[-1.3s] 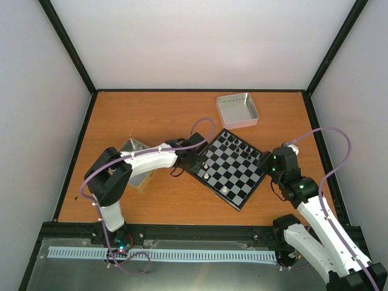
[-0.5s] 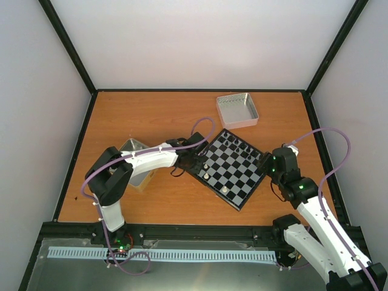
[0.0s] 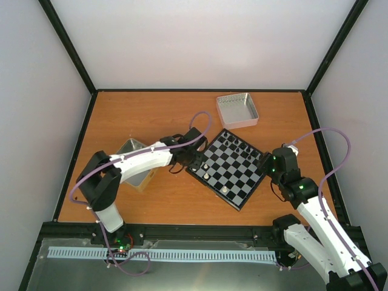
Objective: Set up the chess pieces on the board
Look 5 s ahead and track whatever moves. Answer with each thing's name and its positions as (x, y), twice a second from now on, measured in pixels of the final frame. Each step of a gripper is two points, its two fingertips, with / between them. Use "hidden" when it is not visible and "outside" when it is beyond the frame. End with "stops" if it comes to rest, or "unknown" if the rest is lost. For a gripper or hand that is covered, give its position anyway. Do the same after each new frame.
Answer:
white chess knight: hidden hidden hidden hidden hidden hidden (192, 151) hidden hidden hidden (201, 172)
left gripper: (198, 164)/(195, 168) (176, 162)/(172, 166) (154, 160)/(150, 164) (131, 159)/(128, 163) (130, 159)/(128, 161) (131, 151)/(128, 153) (172, 150)/(171, 153) (198, 158)/(196, 161) (202, 167)/(200, 171) (202, 169)/(200, 173) (205, 164)/(202, 169)

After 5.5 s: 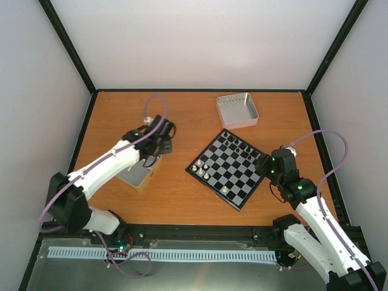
left gripper: (170, 147)/(167, 152) (159, 152)/(156, 156) (148, 157)/(144, 160) (153, 149)/(151, 152) (180, 148)/(179, 152) (217, 161)/(215, 164) (216, 167)/(213, 170) (214, 170)/(212, 173) (213, 169)/(211, 172) (213, 169)/(210, 173) (209, 154)/(205, 158)

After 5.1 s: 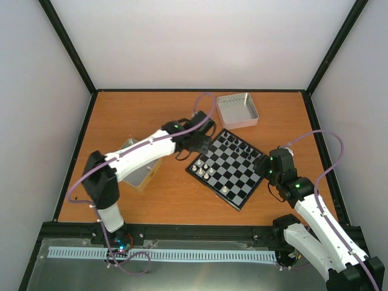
left gripper: (207, 149)/(204, 153) (148, 148)/(145, 152) (140, 152)/(137, 156) (134, 156)/(130, 159) (133, 156)/(130, 159) (133, 155)/(129, 159) (132, 156)/(129, 158) (138, 151)/(136, 153) (168, 144)/(167, 148) (192, 157)/(190, 160) (215, 170)/(213, 173)
right gripper: (253, 167)/(257, 160) (253, 167)/(256, 160) (253, 167)/(256, 160) (253, 167)/(256, 160) (253, 166)/(256, 160) (252, 166)/(256, 160) (252, 166)/(256, 159) (252, 166)/(256, 159) (253, 166)/(256, 160) (257, 168)/(261, 161) (262, 170)/(265, 163)

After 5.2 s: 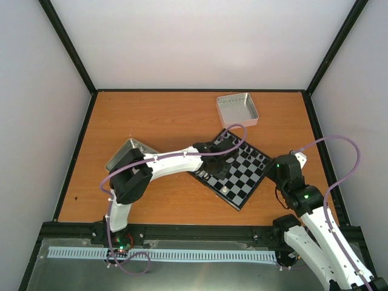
left gripper: (223, 174)/(221, 177) (219, 173)/(217, 176) (219, 173)/(216, 177) (217, 167)/(214, 171) (188, 151)/(185, 155) (146, 145)/(144, 149) (134, 155)/(131, 159) (134, 157)/(132, 161) (134, 159)/(132, 162) (134, 155)/(132, 158) (144, 136)/(143, 140)

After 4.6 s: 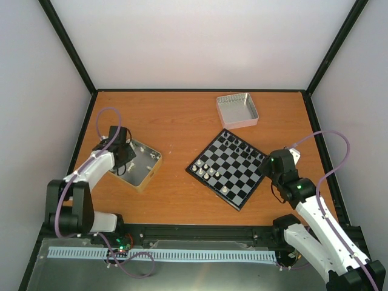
white chess pawn: hidden (147, 133) hidden hidden hidden hidden hidden hidden hidden (222, 179) (222, 179)
left gripper: (134, 155)/(132, 158) (146, 131)/(146, 135) (194, 150)/(193, 154) (228, 167)/(225, 170) (227, 177)/(224, 180) (224, 178)/(222, 181) (226, 177)/(222, 181) (205, 167)/(202, 171) (173, 153)/(170, 158) (147, 145)/(144, 150) (142, 150)/(139, 154)

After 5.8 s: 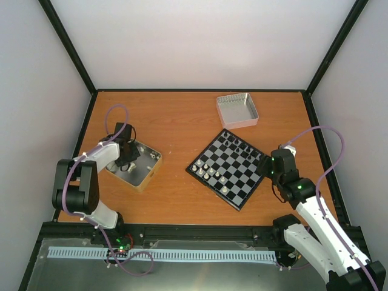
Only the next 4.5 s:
left gripper: (134, 157)/(132, 160) (158, 157)/(155, 160) (185, 156)/(183, 160) (221, 168)/(219, 172) (233, 180)/(230, 183) (231, 182)/(228, 186) (230, 182)/(228, 186) (231, 178)/(228, 181) (224, 170)/(220, 175) (169, 154)/(165, 158)
right gripper: (256, 167)/(260, 161) (257, 167)/(261, 161) (257, 167)/(261, 161) (261, 169)/(265, 162) (264, 173)/(268, 166) stops

